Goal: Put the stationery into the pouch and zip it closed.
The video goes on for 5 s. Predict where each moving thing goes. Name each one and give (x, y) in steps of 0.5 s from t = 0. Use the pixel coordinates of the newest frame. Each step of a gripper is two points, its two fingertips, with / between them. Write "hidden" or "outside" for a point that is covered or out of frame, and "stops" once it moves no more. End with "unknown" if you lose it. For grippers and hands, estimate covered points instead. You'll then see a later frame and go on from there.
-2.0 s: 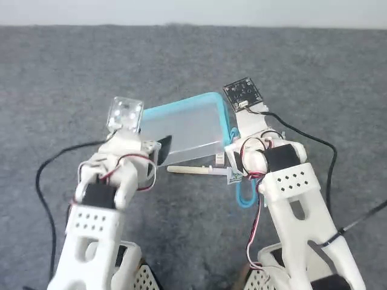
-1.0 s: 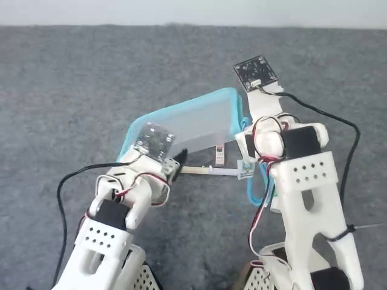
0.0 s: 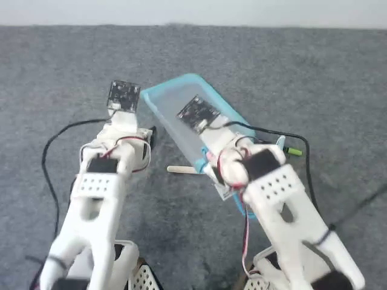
translucent mesh pouch with blue trim: (200, 120) (195, 107) (195, 105) (196, 106) (200, 109) (202, 111) (199, 111) (194, 112) (192, 112) stops
left gripper: (134, 122)/(155, 126) (151, 130)/(174, 139) (171, 138)/(202, 156) (173, 137)/(204, 155) (178, 139)/(208, 159) (180, 141)/(210, 162) (178, 146)/(211, 167) (174, 144)/(208, 164) (171, 137)/(202, 156) (159, 133)/(192, 148) (135, 127)/(170, 135)
right gripper: (207, 156)/(212, 153) (210, 142)/(215, 138) (211, 137)/(217, 134) (213, 140)/(218, 137) (208, 150)/(214, 146) (215, 149)/(220, 145) (213, 148)/(219, 144) (211, 155)/(216, 151) (212, 162)/(222, 154) (208, 165)/(227, 149) (200, 163)/(221, 147)

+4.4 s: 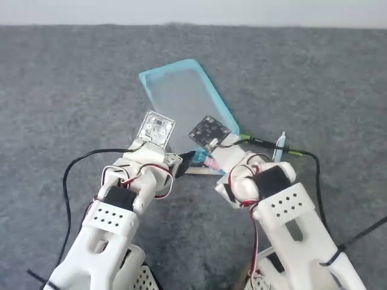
translucent mesh pouch with blue trim: (189, 111) (189, 111) (190, 111) (191, 110) (194, 106) (197, 107) (198, 112) (196, 109) (196, 108) (204, 111) (211, 114)
left gripper: (163, 134)/(196, 151) (140, 129)/(174, 138) (116, 123)/(153, 125) (107, 121)/(144, 120) (127, 125)/(161, 129) (147, 132)/(184, 144) (160, 140)/(204, 159) (156, 136)/(198, 153) (154, 132)/(193, 148) (154, 133)/(194, 150) (154, 134)/(194, 152)
right gripper: (209, 166)/(229, 149) (202, 163)/(223, 147) (194, 161)/(216, 145) (197, 157)/(212, 147) (208, 147)/(213, 143) (210, 146)/(216, 142) (210, 153)/(216, 149) (210, 155)/(216, 151) (211, 155)/(217, 151) (214, 153)/(220, 149) (218, 150)/(223, 146)

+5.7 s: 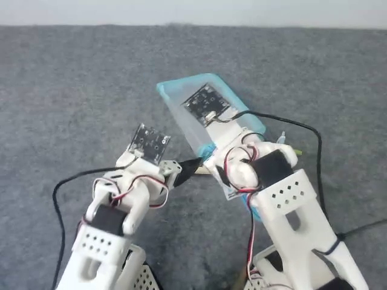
translucent mesh pouch with blue trim: (209, 115) (203, 109) (243, 134) (266, 168) (279, 197) (266, 180) (223, 123) (206, 112) (196, 108) (189, 106) (198, 109)
light blue pen: (275, 170) (275, 170) (275, 170) (283, 179) (287, 182) (290, 181) stops
green and black pen: (265, 144) (265, 144) (265, 144) (264, 149) stops
left gripper: (157, 141)/(203, 158) (149, 130)/(190, 144) (150, 130)/(191, 144) (166, 133)/(204, 150) (183, 141)/(212, 165) (191, 144)/(204, 152) (162, 128)/(167, 130) (152, 124)/(157, 126) (142, 124)/(148, 126) (137, 125)/(144, 127) (152, 131)/(158, 133)
right gripper: (213, 152)/(219, 147) (207, 156)/(212, 152) (197, 182)/(201, 177) (195, 193)/(199, 187) (194, 195)/(199, 189) (191, 198)/(200, 185) (220, 173)/(235, 158) (233, 154)/(251, 143) (239, 147)/(259, 137) (239, 145)/(260, 135) (206, 149)/(230, 130)

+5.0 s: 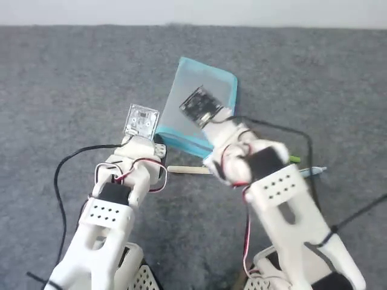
translucent mesh pouch with blue trim: (198, 109) (198, 109) (197, 103) (197, 103) (196, 103) (196, 102) (197, 100) (203, 106) (202, 107) (201, 109) (201, 119)
left gripper: (152, 131)/(158, 133) (153, 132)/(158, 134) (150, 131)/(156, 132) (135, 127)/(141, 128) (123, 124)/(129, 125) (123, 123)/(129, 124) (122, 119)/(133, 119) (126, 120)/(150, 121) (134, 125)/(159, 128) (142, 129)/(169, 135) (147, 124)/(169, 133)
right gripper: (206, 149)/(230, 130) (193, 152)/(225, 124) (206, 142)/(235, 117) (200, 147)/(223, 119) (194, 150)/(212, 121) (193, 148)/(204, 121) (198, 137)/(203, 127) (203, 130)/(207, 125) (199, 127)/(203, 121) (196, 123)/(200, 118) (190, 138)/(193, 133)

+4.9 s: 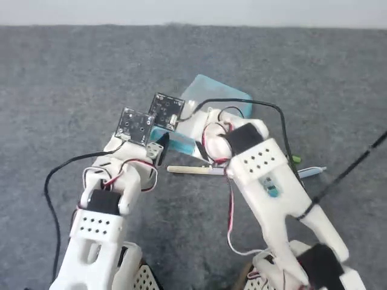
translucent mesh pouch with blue trim: (203, 117) (203, 120) (185, 114) (162, 105) stops
green and white glue stick: (281, 192) (281, 192) hidden hidden hidden hidden hidden hidden hidden (252, 167) (252, 168)
left gripper: (146, 124)/(168, 132) (153, 126)/(163, 130) (139, 126)/(146, 128) (120, 125)/(127, 126) stops
right gripper: (189, 136)/(192, 130) (191, 141)/(196, 132) (198, 145)/(208, 131) (206, 149)/(222, 131) (225, 166)/(238, 147) (244, 184)/(254, 163) (248, 177)/(260, 159) (249, 164)/(263, 151) (250, 151)/(267, 142) (251, 150)/(269, 142) (250, 167)/(264, 154)

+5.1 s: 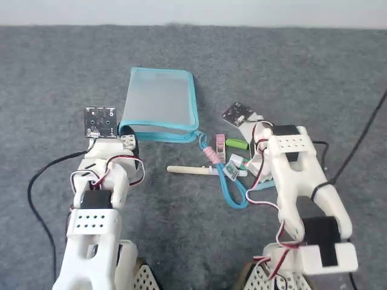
translucent mesh pouch with blue trim: (160, 105) (160, 105) (160, 105) (160, 105) (170, 105) (179, 105) (185, 106) (186, 107) (179, 104) stops
green and white glue stick: (252, 168) (255, 165) (259, 162) (261, 172) (250, 166) (238, 159) (224, 155) (209, 145) (198, 114) (178, 100) (168, 89)
light blue pen: (288, 179) (289, 181) (291, 188) stops
left gripper: (119, 124)/(126, 125) (119, 124)/(126, 125) (119, 124)/(126, 125) (119, 124)/(126, 125) (131, 125)/(138, 126) (143, 125)/(149, 127) (151, 128)/(158, 130) (158, 131)/(164, 134) (164, 131)/(170, 134) (160, 130)/(165, 132) (151, 127)/(157, 130)
right gripper: (250, 172)/(263, 156) (255, 172)/(265, 161) (256, 166)/(268, 157) (256, 175)/(265, 167) (247, 170)/(256, 162) (237, 165)/(246, 157) (222, 160)/(231, 153) (207, 150)/(216, 144) (202, 122)/(213, 116) (224, 136)/(239, 126) (269, 159)/(281, 146)

